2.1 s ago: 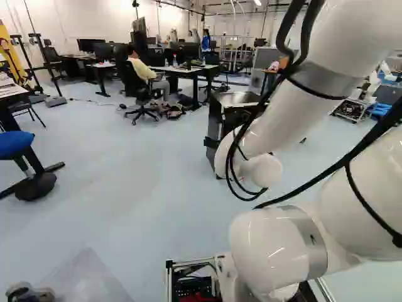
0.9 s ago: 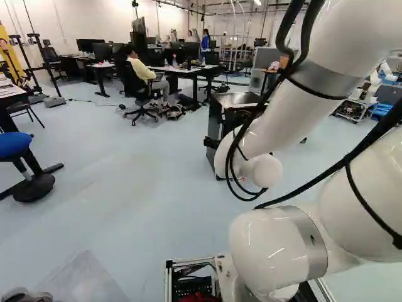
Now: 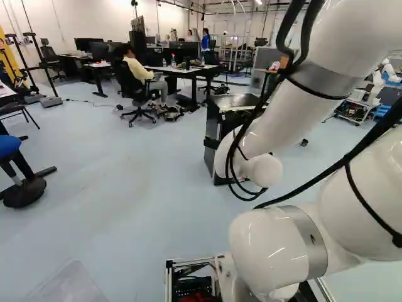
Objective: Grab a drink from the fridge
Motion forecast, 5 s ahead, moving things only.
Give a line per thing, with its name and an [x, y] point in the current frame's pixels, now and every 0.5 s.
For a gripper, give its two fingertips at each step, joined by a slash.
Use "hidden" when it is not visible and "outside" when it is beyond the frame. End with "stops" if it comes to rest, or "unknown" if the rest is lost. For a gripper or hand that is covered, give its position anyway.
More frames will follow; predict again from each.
black mini fridge door: [241, 148] [239, 151] [237, 154] [235, 156] [233, 158] stops
robot's right gripper: [208, 138]/[235, 136] [208, 138]/[235, 136] [208, 138]/[235, 136] [208, 138]/[235, 136] [208, 138]/[235, 136] [208, 138]/[235, 136] [208, 138]/[235, 136] [208, 138]/[235, 136] [207, 136]/[234, 135] [205, 131]/[231, 133] [200, 125]/[226, 128]

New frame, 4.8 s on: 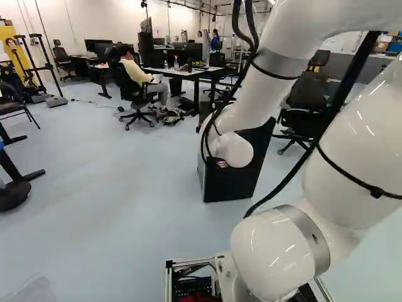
robot's right gripper: [202, 128]/[228, 130] [197, 123]/[223, 126] [194, 122]/[218, 125] [194, 123]/[218, 128] [195, 125]/[217, 131] [196, 127]/[217, 135] [200, 128]/[219, 138] [199, 125]/[217, 136] [203, 124]/[220, 136] [206, 125]/[223, 136] [207, 125]/[224, 136]

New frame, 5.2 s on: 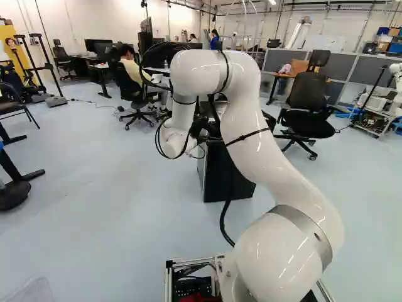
black mini fridge door: [234, 161] [234, 161] [235, 162] [235, 163] [236, 164] [236, 164] [236, 165] [237, 167] [237, 170] [239, 172] [241, 176]
robot's right gripper: [207, 125]/[224, 136] [208, 125]/[225, 136] [209, 125]/[226, 136] [211, 125]/[227, 137] [213, 126]/[228, 138] [214, 127]/[230, 140] [216, 130]/[232, 143] [218, 133]/[235, 146] [221, 136]/[238, 150] [224, 139]/[242, 153] [228, 141]/[247, 155]

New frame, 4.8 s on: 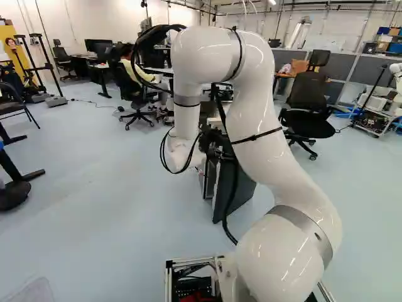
black mini fridge door: [240, 174] [242, 177] [246, 181] [250, 184] [255, 187] [260, 188] [266, 189] [271, 189] [277, 188] [281, 186] [286, 184]
robot's right gripper: [226, 140]/[245, 154] [231, 143]/[251, 157] [238, 146]/[258, 162] [247, 149]/[267, 166] [256, 153]/[276, 171] [266, 158]/[284, 179] [276, 163]/[291, 187] [285, 163]/[296, 188] [294, 162]/[301, 186] [303, 161]/[306, 185] [312, 161]/[310, 185]

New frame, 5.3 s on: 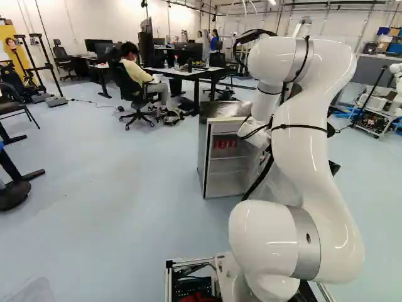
black mini fridge door: [289, 182] [292, 180] [294, 178] stops
robot's right gripper: [316, 161]/[312, 185] [326, 161]/[319, 183] [336, 160]/[325, 182] [340, 159]/[329, 181] [339, 155]/[333, 179] [332, 148]/[338, 173] [318, 141]/[335, 164] [301, 136]/[325, 155] [286, 133]/[313, 148] [271, 129]/[298, 140] [255, 128]/[280, 135]

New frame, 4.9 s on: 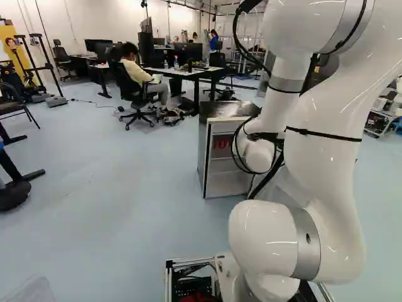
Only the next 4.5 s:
robot's right gripper: [258, 128]/[284, 136] [242, 133]/[266, 137] [227, 142]/[250, 143] [225, 147]/[247, 148] [224, 151]/[245, 152] [223, 155]/[243, 156] [222, 158]/[242, 159] [221, 159]/[241, 160] [222, 157]/[241, 158] [224, 155]/[243, 157]

